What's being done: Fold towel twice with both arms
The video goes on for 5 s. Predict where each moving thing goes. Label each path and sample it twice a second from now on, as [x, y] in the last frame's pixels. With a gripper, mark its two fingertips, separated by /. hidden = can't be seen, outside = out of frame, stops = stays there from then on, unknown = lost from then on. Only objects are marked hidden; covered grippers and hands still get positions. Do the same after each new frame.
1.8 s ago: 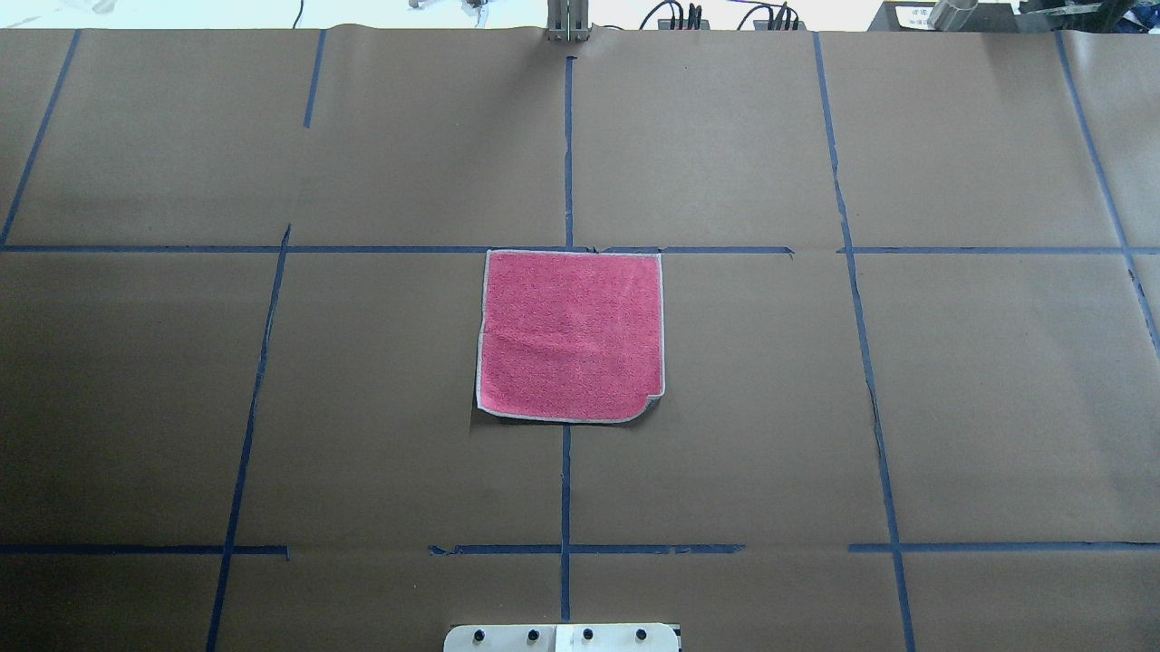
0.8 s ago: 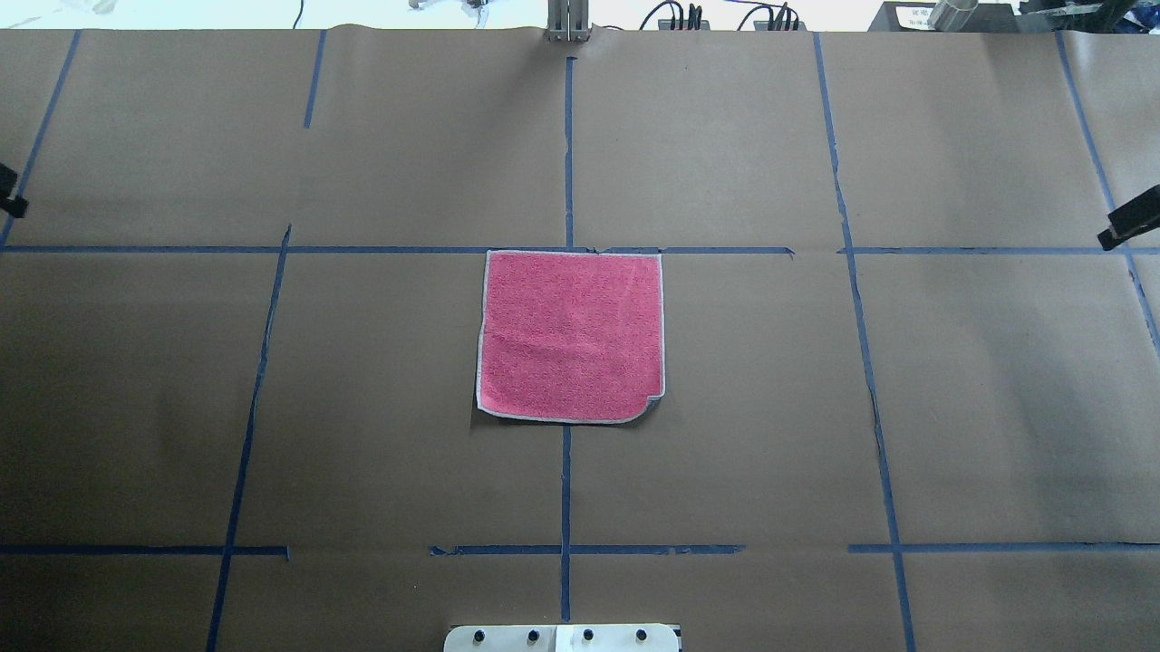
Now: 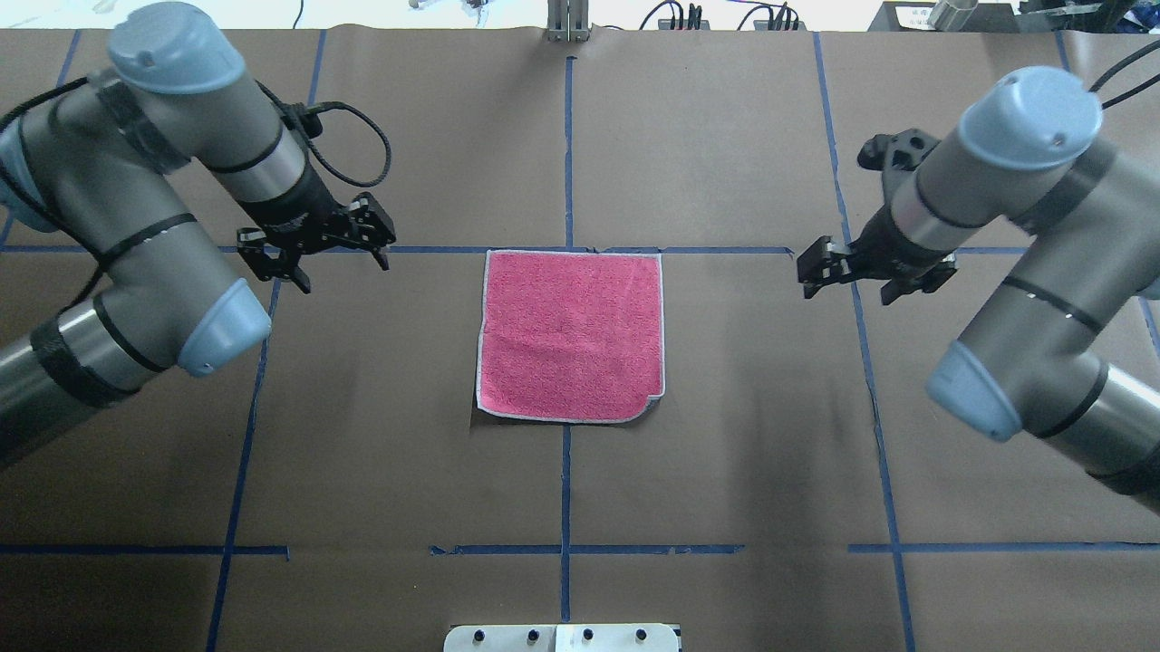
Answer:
robot's left gripper: [310, 288]/[381, 267] [404, 353]/[466, 313] [446, 414]/[502, 366] [447, 427]/[502, 379] [445, 424]/[499, 376] [439, 424]/[493, 377] [445, 426]/[497, 381] [449, 429]/[493, 392] [461, 425]/[490, 401] [469, 420]/[487, 405] [474, 418]/[490, 405]
robot's right gripper: [814, 291]/[885, 295] [722, 347]/[792, 358] [676, 371]/[744, 394] [635, 374]/[699, 407] [630, 354]/[691, 388] [643, 351]/[702, 386] [641, 363]/[701, 396] stops

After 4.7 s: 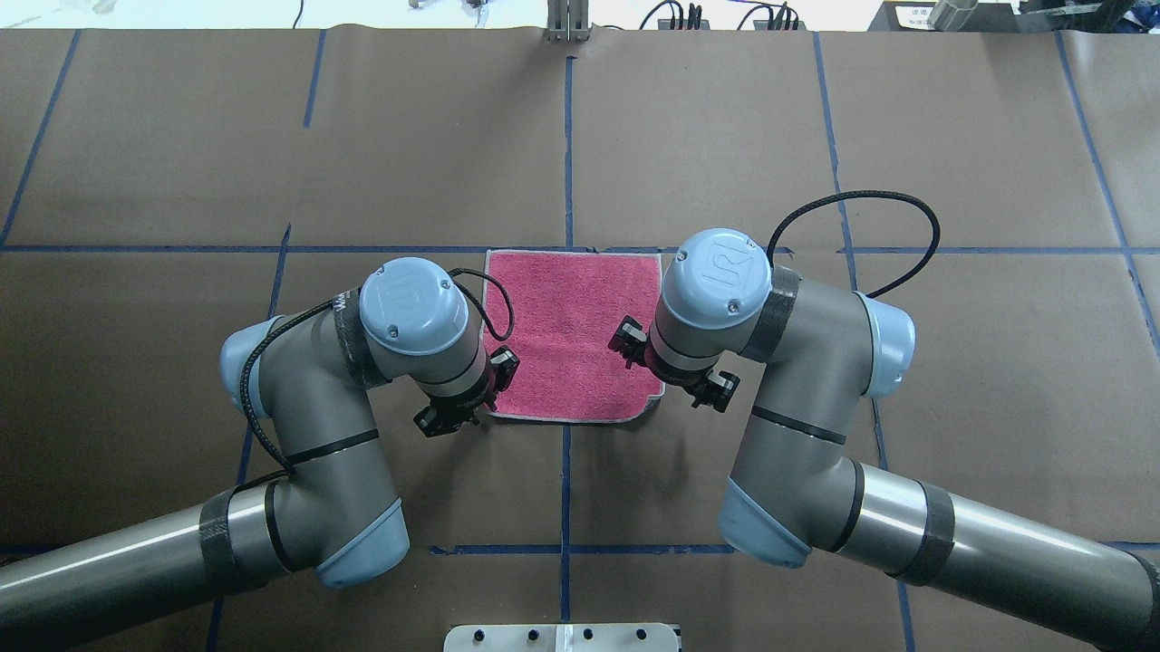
robot's left gripper: [473, 418]/[488, 406] [474, 418]/[489, 405] [482, 411]/[483, 411] [484, 410]/[485, 410] [484, 409]/[484, 409] [483, 408]/[484, 408] [483, 408]/[484, 407] [483, 407]/[484, 407] [483, 405]/[484, 405] [481, 383]/[482, 383] [479, 347]/[480, 347]
robot's right gripper: [636, 363]/[696, 397] [636, 362]/[696, 396] [636, 362]/[696, 397] [636, 370]/[696, 405] [632, 396]/[692, 430] [635, 398]/[687, 429] [646, 401]/[675, 419] [657, 407]/[665, 412] [661, 406]/[661, 406] [660, 389]/[661, 389] [661, 361]/[662, 362]

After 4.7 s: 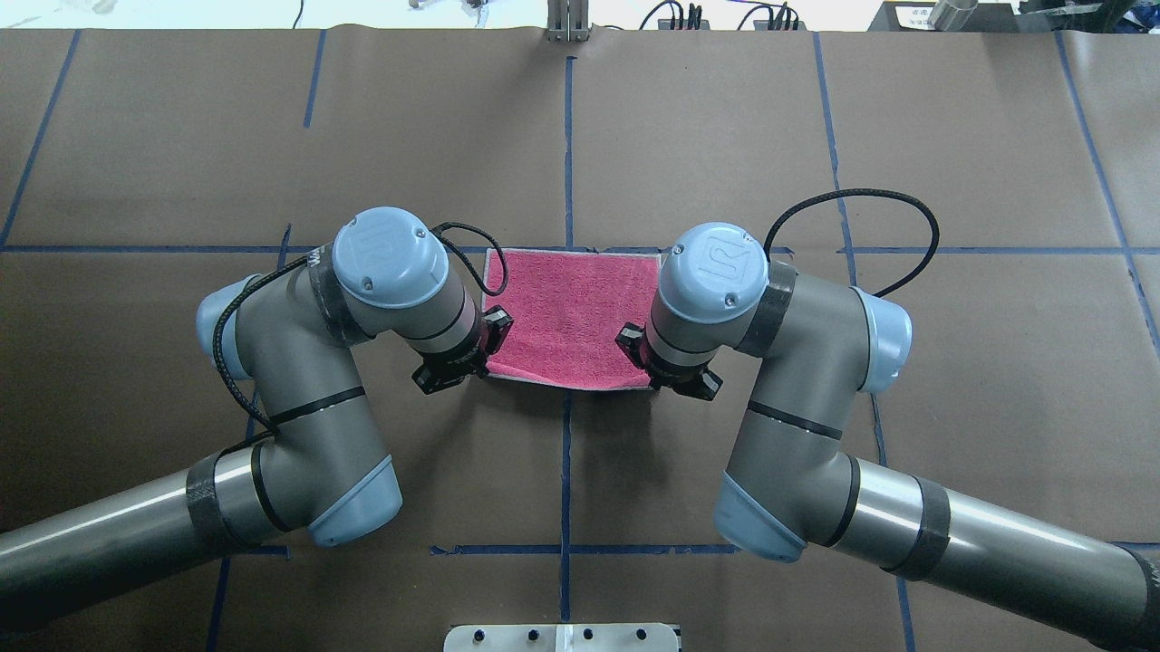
robot's left gripper: [480, 370]/[481, 370] [478, 337]/[478, 336] [474, 326]/[474, 325] [477, 337]/[478, 336] [471, 354]/[472, 354] [468, 366]/[469, 365] [471, 372]/[472, 372] [475, 348]/[476, 348] [479, 321]/[480, 320] [483, 306]/[483, 305] [480, 289]/[480, 289]
robot's right gripper: [659, 380]/[660, 380] [662, 351]/[663, 351] [665, 340]/[666, 341] [661, 352]/[661, 352] [658, 371]/[659, 371] [658, 385]/[659, 386] [657, 386]/[657, 386] [670, 357]/[670, 358] [665, 339]/[666, 339] [656, 320]/[657, 320] [659, 301]/[660, 301]

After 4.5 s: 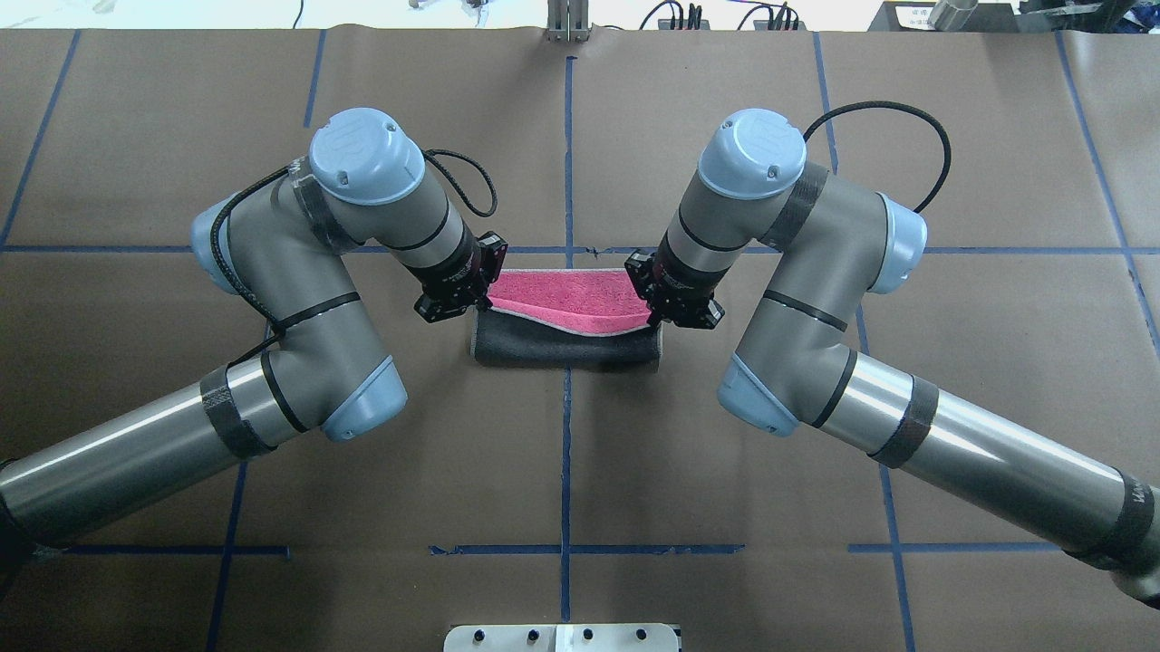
robot's left gripper: [483, 305]/[483, 304] [479, 289]/[480, 288] [480, 282]/[480, 281] [477, 282]/[488, 269] [450, 274]/[489, 231] [415, 258]/[468, 217] [428, 297]/[486, 265] [443, 329]/[502, 304] [459, 338]/[500, 322] [469, 341]/[499, 329] [478, 340]/[492, 335]
robot's right gripper: [657, 319]/[657, 319] [659, 300]/[660, 301] [662, 297]/[662, 297] [658, 290]/[668, 297] [655, 234]/[706, 269] [726, 173]/[785, 206] [790, 173]/[852, 198] [817, 186]/[880, 206] [828, 195]/[892, 214] stops

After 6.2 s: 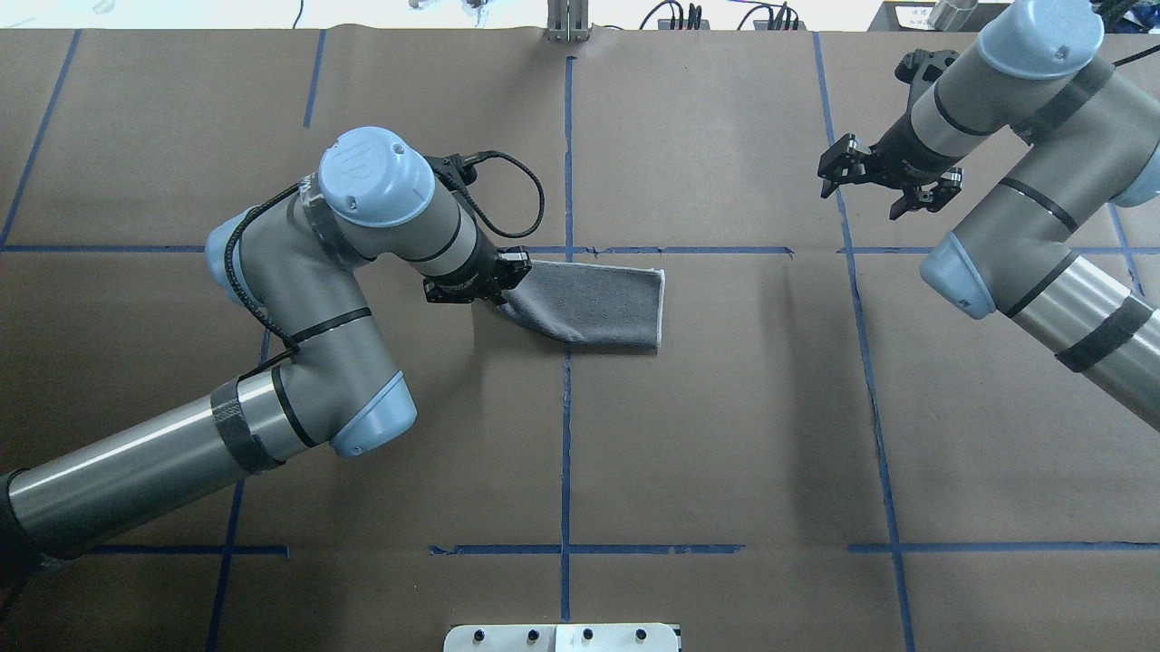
pink and grey towel: [578, 302] [591, 304] [605, 306] [613, 306] stops
robot's left gripper: [501, 297]/[502, 297] [535, 288]/[537, 288] [592, 304]/[593, 304] [642, 313]/[644, 313] [651, 326]/[652, 327] [625, 314]/[662, 331] [569, 273]/[634, 299] [429, 204]/[500, 221] [197, 157]/[268, 167] outside/[36, 166] outside
robot's right gripper: [828, 190]/[891, 209] [833, 188]/[897, 208] [841, 190]/[905, 210] [851, 191]/[914, 211] [856, 192]/[919, 213] [851, 187]/[914, 208] [845, 172]/[910, 194] [875, 153]/[942, 173] [983, 166]/[1053, 172] [1107, 180]/outside [1140, 190]/outside

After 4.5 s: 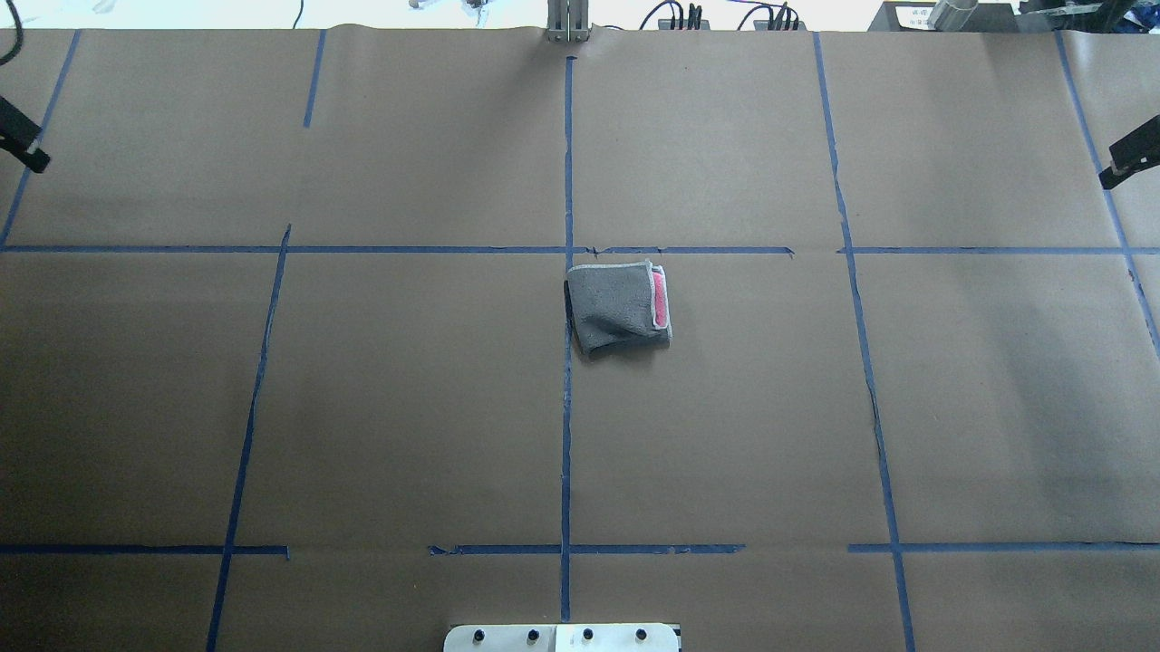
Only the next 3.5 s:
robot's left gripper: outside/[25, 166] outside outside outside stops
robot's right gripper: [1111, 180]/outside [1140, 191]/outside [1151, 204]/outside outside outside outside outside outside

